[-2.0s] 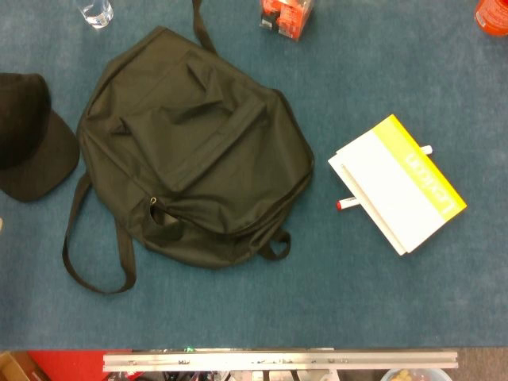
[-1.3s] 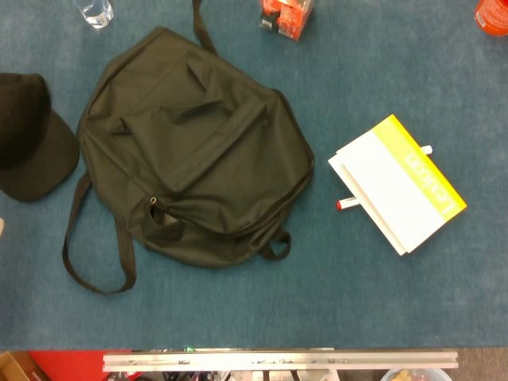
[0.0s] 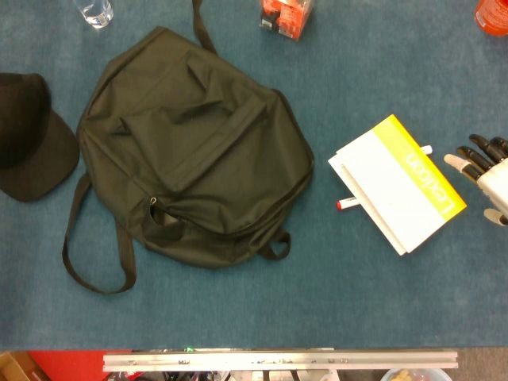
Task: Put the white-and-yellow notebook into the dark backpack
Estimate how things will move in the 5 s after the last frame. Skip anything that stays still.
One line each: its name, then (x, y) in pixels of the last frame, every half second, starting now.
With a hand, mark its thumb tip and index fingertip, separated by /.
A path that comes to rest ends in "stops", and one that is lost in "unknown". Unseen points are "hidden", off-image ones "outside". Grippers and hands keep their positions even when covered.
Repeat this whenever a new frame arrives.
white-and-yellow notebook: (398, 185) (398, 185) (396, 185) (381, 181) (375, 176) (360, 158) (344, 147) (333, 141) (342, 121) (383, 93) (429, 75)
right robot hand: (486, 212)/(446, 158) (475, 201)/(423, 148) (450, 198)/(407, 149) (420, 202)/(383, 166) (407, 203)/(370, 172) (385, 195)/(356, 173) (368, 178)/(347, 160) (357, 167)/(347, 159) (369, 143)/(367, 139) (408, 114)/(411, 108) (462, 97)/(464, 89)

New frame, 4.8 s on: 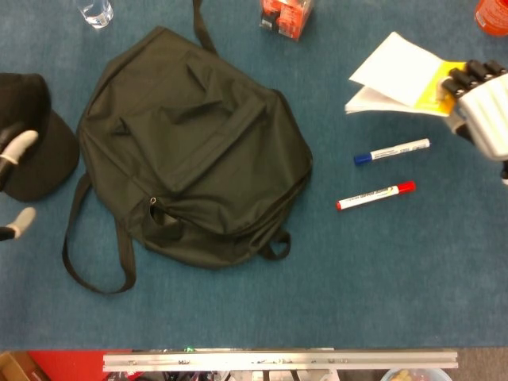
white-and-yellow notebook: (409, 81) (458, 66) (470, 68) (471, 71) (478, 70) (483, 70) (484, 69) (474, 72) (438, 92) (386, 123) (346, 135)
left robot hand: (32, 210)/(35, 134) (107, 232)/(135, 169) (161, 244)/(202, 190) (183, 244)/(222, 191) (199, 238)/(235, 184) (216, 228)/(243, 174) (222, 207)/(229, 176) (212, 176)/(201, 160) (188, 148)/(169, 117) (183, 144)/(160, 112) (183, 144)/(160, 111)
right robot hand: (441, 102)/(442, 94) (495, 90)/(497, 82) (506, 94)/(506, 86) (506, 97)/(506, 89) outside outside outside outside (476, 119)/(479, 105) (426, 134)/(433, 111) (385, 139)/(393, 114)

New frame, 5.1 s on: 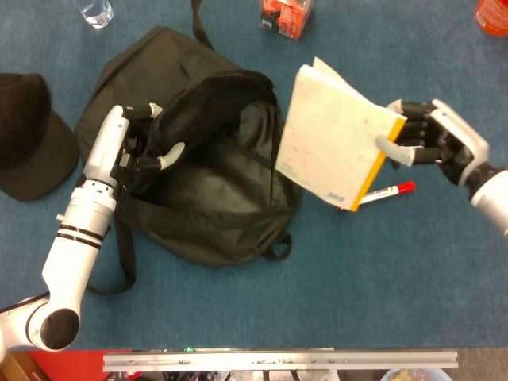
white-and-yellow notebook: (338, 137) (306, 148) (298, 173) (273, 173) (253, 168) (240, 159) (256, 164) (257, 160) (229, 164) (228, 158) (211, 154)
left robot hand: (183, 144)/(160, 111) (179, 142)/(157, 107) (172, 134)/(146, 98) (170, 135)/(144, 99) (169, 136)/(143, 100) (167, 136)/(140, 99) (163, 136)/(136, 99) (167, 142)/(142, 105) (168, 146)/(144, 109) (168, 149)/(145, 114) (173, 154)/(152, 119)
right robot hand: (378, 140)/(385, 114) (347, 145)/(354, 119) (336, 169)/(353, 152) (313, 166)/(329, 151) (292, 161)/(307, 147) (281, 154)/(296, 143) (294, 160)/(305, 152) (297, 152)/(306, 148) (265, 154)/(277, 149) (266, 141)/(276, 139) (252, 137)/(261, 134)

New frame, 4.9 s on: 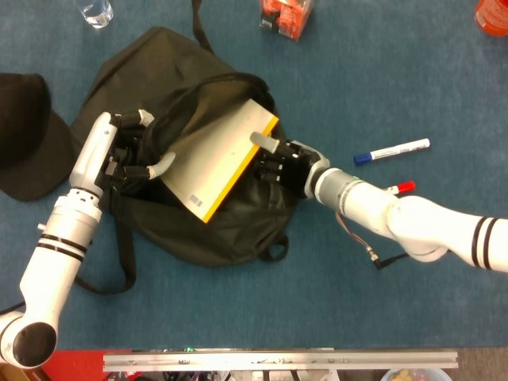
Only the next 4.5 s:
white-and-yellow notebook: (214, 154) (202, 152) (200, 151) (215, 154) (221, 157) (219, 157) hidden hidden hidden hidden
left robot hand: (173, 154)/(152, 120) (171, 152)/(149, 117) (171, 153)/(149, 116) (177, 161)/(158, 124) (189, 192)/(188, 147) (193, 222)/(211, 158) (160, 206)/(174, 135) (82, 172)/(84, 105) (9, 187)/(1, 122) outside
right robot hand: (252, 137)/(264, 135) (251, 139)/(249, 128) (261, 142)/(250, 122) (296, 147)/(282, 118) (354, 137)/(340, 99) (415, 119)/(405, 71) (467, 125)/(461, 76) outside outside outside

